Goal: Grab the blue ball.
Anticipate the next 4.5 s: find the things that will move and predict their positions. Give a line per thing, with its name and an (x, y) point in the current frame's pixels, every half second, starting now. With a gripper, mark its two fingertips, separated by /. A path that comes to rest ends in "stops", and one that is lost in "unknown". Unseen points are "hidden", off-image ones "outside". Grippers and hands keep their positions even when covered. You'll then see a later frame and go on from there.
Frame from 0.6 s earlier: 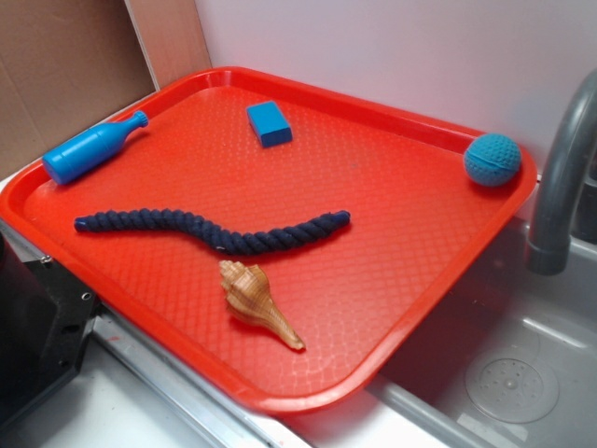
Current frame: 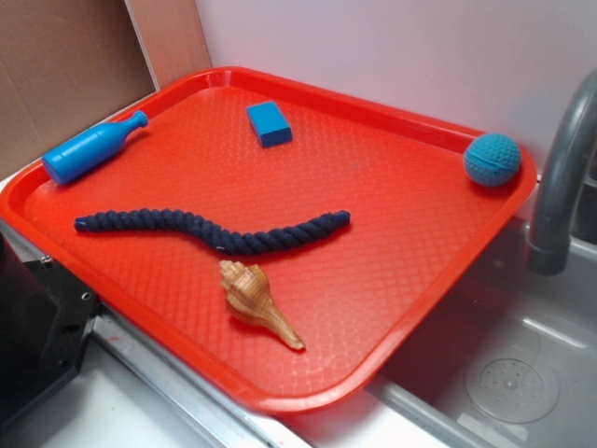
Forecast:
blue dimpled ball: (492, 160) (492, 160) (492, 160) (492, 160) (492, 160) (492, 160) (496, 161) (496, 162) (428, 116) (313, 60)
black robot gripper: outside outside (237, 62)/(149, 0) (308, 90)/(216, 16) (424, 147)/(352, 80) (477, 181)/(413, 118) (499, 185)/(440, 127) (510, 189)/(459, 137) (444, 136)/(403, 100) (329, 68)/(293, 44)

